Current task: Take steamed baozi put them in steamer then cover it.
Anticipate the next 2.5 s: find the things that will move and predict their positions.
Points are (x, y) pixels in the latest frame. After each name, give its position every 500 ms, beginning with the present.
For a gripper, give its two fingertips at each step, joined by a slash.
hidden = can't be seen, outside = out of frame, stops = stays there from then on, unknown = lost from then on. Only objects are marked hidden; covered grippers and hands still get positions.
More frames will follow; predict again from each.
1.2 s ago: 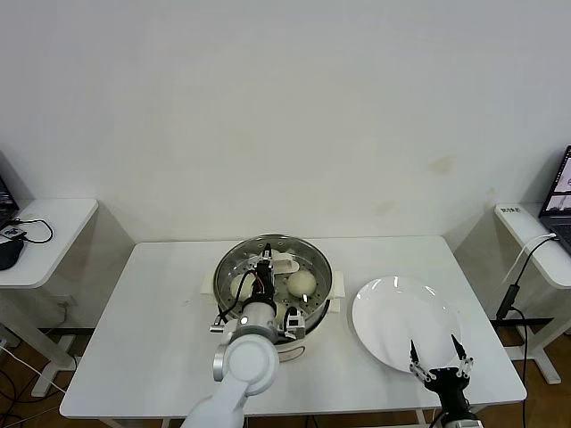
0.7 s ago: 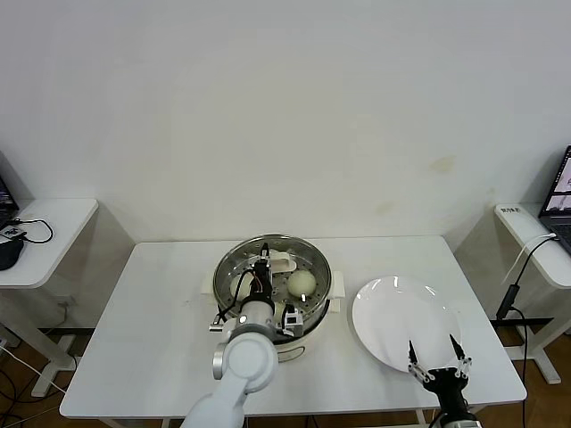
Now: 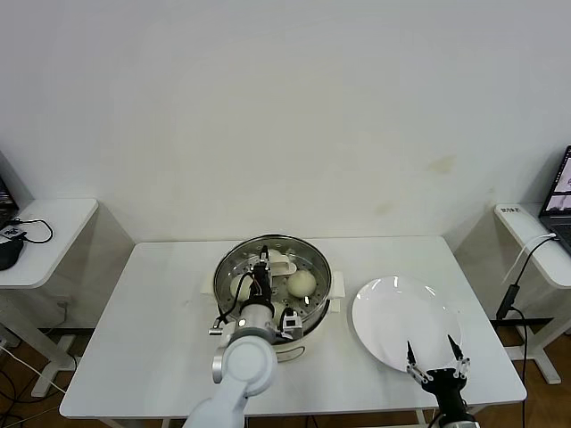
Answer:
robot's left gripper: (265, 246)/(266, 248) (267, 246)/(267, 249) (268, 242)/(271, 256) (260, 243)/(271, 271) (201, 264)/(238, 287) (155, 317)/(200, 322)
robot's right gripper: (448, 336)/(410, 341) (446, 336)/(408, 341) (446, 336)/(407, 341) (446, 338)/(408, 343) (439, 341)/(402, 348) (426, 352)/(390, 362)

